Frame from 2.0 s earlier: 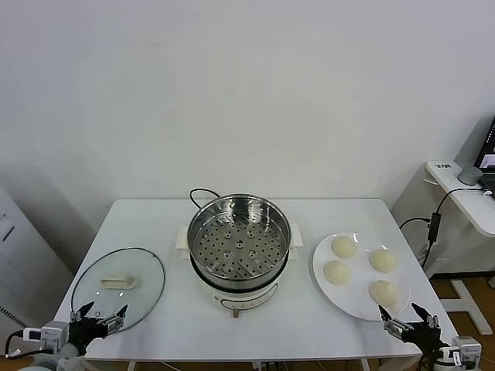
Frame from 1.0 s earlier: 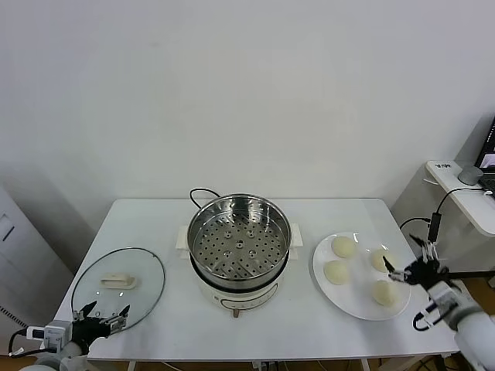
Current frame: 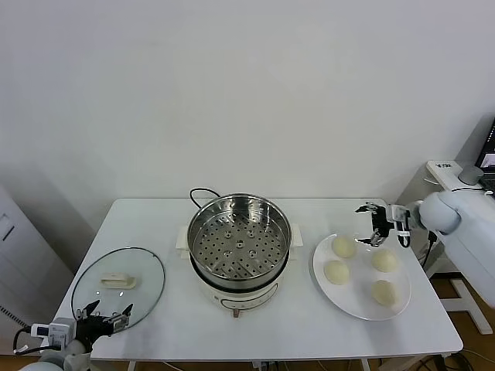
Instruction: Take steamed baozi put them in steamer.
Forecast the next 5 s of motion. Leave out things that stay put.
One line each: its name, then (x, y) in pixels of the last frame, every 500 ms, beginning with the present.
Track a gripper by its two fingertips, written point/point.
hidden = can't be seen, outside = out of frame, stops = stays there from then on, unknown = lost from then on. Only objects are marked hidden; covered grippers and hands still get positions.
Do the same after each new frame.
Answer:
white baozi: (343, 247) (343, 247) (343, 247) (344, 246) (338, 223) (298, 177) (255, 191) (246, 215) (245, 217) (243, 219) (242, 220)
robot's right gripper: (354, 215)/(357, 242) (344, 226)/(353, 250) (342, 237)/(352, 260) (344, 242)/(350, 256) (334, 203)/(341, 217) (278, 172)/(291, 185) (244, 197)/(261, 204) (238, 219)/(255, 222) (237, 223)/(254, 226) (233, 216)/(260, 222) (272, 189)/(299, 201)

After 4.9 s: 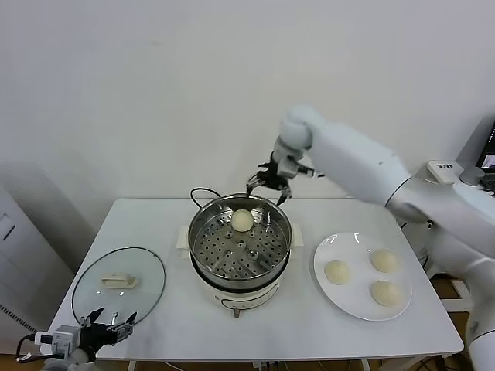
white baozi: (336, 272) (336, 272) (336, 272) (336, 272) (336, 272) (336, 272) (336, 271) (332, 229) (287, 205) (243, 212) (225, 226)
robot's right gripper: (261, 194)/(288, 204) (314, 193)/(336, 213) (335, 222)/(349, 247) (338, 246)/(349, 271) (336, 257)/(346, 282) (338, 266)/(344, 283) (340, 261)/(345, 275) (331, 218)/(336, 232) (283, 196)/(286, 211) (242, 208)/(243, 223) (224, 225)/(224, 240)

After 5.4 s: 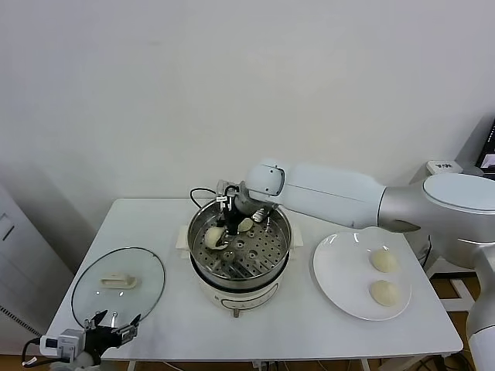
white baozi: (384, 292) (384, 292) (384, 292) (384, 292) (384, 292) (384, 292) (384, 292) (384, 292) (362, 249) (312, 210) (259, 214)
robot's left gripper: (106, 313)/(138, 316) (107, 314)/(139, 317) (107, 316)/(139, 319) (105, 316)/(137, 319) (105, 317)/(137, 320) (106, 318)/(137, 321) (106, 320)/(138, 324) (107, 320)/(139, 324) stops
robot's right gripper: (221, 232)/(221, 248) (227, 219)/(227, 245) (291, 195)/(298, 221) (354, 223)/(368, 249) (376, 258)/(392, 285) (382, 275)/(399, 303) (382, 285)/(395, 308) (380, 287)/(388, 302) (364, 243)/(372, 258) (302, 195)/(313, 208) (243, 212)/(259, 220)

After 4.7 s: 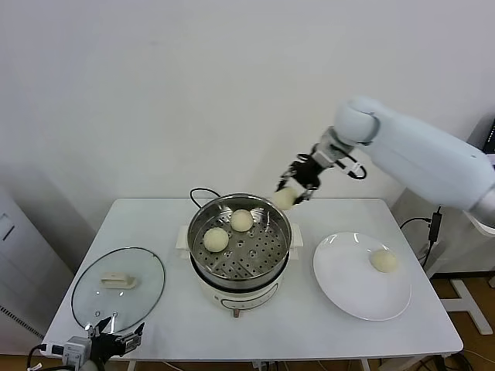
white baozi: (285, 198) (241, 224) (234, 257) (238, 265) stops
robot's right gripper: (273, 195)/(286, 207) (233, 228)/(250, 233) (228, 261)/(246, 262) (230, 271)/(255, 271) (242, 232)/(272, 237) (303, 191)/(328, 209) (359, 207)/(378, 230) (375, 231)/(392, 254) (379, 246)/(395, 270) (380, 252)/(391, 270) (382, 256)/(390, 268)

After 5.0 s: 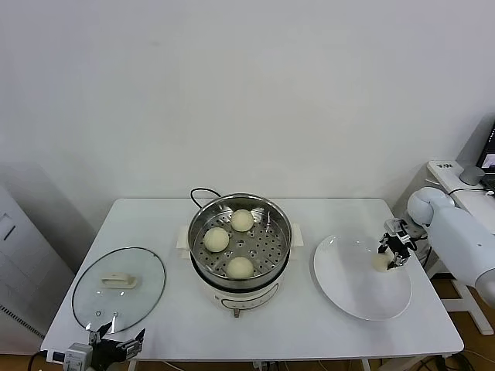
white baozi: (383, 260) (367, 230) (330, 209) (289, 210) (269, 224) (266, 237) (265, 242) stops
robot's left gripper: (111, 325)/(142, 330) (109, 325)/(141, 330) (110, 325)/(142, 330) (112, 324)/(144, 329) (111, 324)/(142, 329) (110, 325)/(142, 330) (109, 324)/(140, 328) (103, 308)/(136, 311) (101, 291)/(133, 296) (82, 275)/(112, 288) (88, 273)/(107, 291)
robot's right gripper: (382, 256)/(390, 268) (375, 226)/(381, 239) (331, 199)/(334, 213) (289, 203)/(290, 218) (274, 220)/(274, 235) (271, 232)/(271, 249) (270, 215)/(267, 241) (288, 166)/(274, 186) (339, 162)/(317, 174) (371, 199)/(345, 203) (384, 235)/(357, 236)

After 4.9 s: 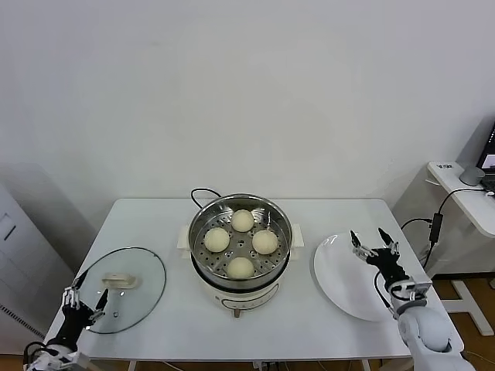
glass lid with cream handle: (118, 290) (118, 290) (118, 290) (118, 290) (116, 285) (109, 265) (117, 246) (137, 233) (166, 226) (195, 225) (224, 225)
robot's left gripper: (84, 272)/(106, 290) (96, 270)/(108, 287) (105, 265)/(113, 282) (111, 260)/(119, 276) (115, 263)/(118, 269) (106, 247)/(107, 249) (105, 212)/(106, 214) (125, 199)/(126, 201) (160, 199)/(160, 201) (196, 196)/(197, 198) (222, 198)/(223, 200)
robot's right gripper: (382, 231)/(356, 231) (381, 249)/(355, 248) (382, 255)/(356, 254) (383, 258)/(357, 257) (382, 254)/(356, 253) (383, 253)/(357, 252) (389, 252)/(362, 252) (394, 254)/(366, 255) (395, 257)/(367, 258) (394, 259)/(366, 260) (394, 262)/(366, 262)

